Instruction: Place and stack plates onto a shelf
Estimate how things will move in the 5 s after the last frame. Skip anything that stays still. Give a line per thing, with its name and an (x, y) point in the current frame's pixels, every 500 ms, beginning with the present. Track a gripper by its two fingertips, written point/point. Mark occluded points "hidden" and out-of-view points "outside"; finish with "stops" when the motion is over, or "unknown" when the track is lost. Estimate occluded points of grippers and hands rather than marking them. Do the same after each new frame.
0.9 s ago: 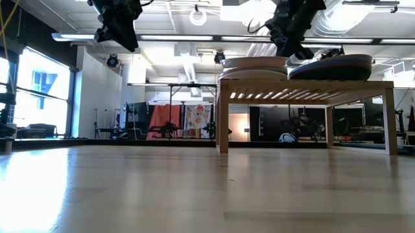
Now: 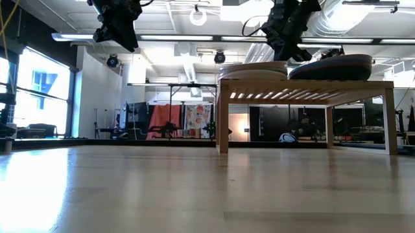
robot's left gripper: (134, 52)/(137, 49) (133, 52)/(136, 49) (133, 52)/(136, 49) (134, 52)/(136, 49) (134, 52)/(136, 49) (134, 52)/(136, 49) (132, 47)/(134, 44) (128, 32)/(130, 28) (114, 44)/(115, 41) (114, 61)/(115, 57) (118, 67)/(119, 64)
robot's right gripper: (275, 68)/(275, 68) (275, 68)/(275, 68) (270, 63)/(274, 66) (270, 63)/(275, 67) (269, 71)/(273, 73) (267, 79)/(272, 81) (253, 53)/(256, 56) (241, 45)/(244, 49) (241, 25)/(242, 32) (261, 13)/(261, 21) (276, 30)/(275, 38)

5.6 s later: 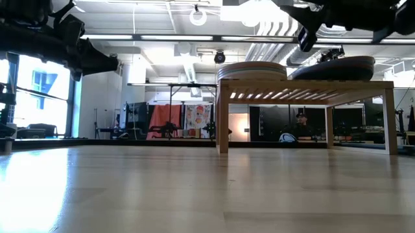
robot's left gripper: (118, 68)/(118, 66) (119, 80)/(120, 77) (123, 75)/(124, 73) (123, 76)/(124, 74) (121, 89)/(122, 87) (118, 98)/(119, 97) (117, 100)/(118, 98) (118, 75)/(118, 72) (115, 61)/(115, 58) stops
robot's right gripper: outside/(281, 6) (291, 26)/(287, 35) (304, 35)/(298, 44) (313, 46)/(307, 55) (323, 64)/(317, 74) (327, 82)/(322, 91) (327, 82)/(322, 91) (338, 58)/(331, 68) (353, 8)/(343, 20) stops

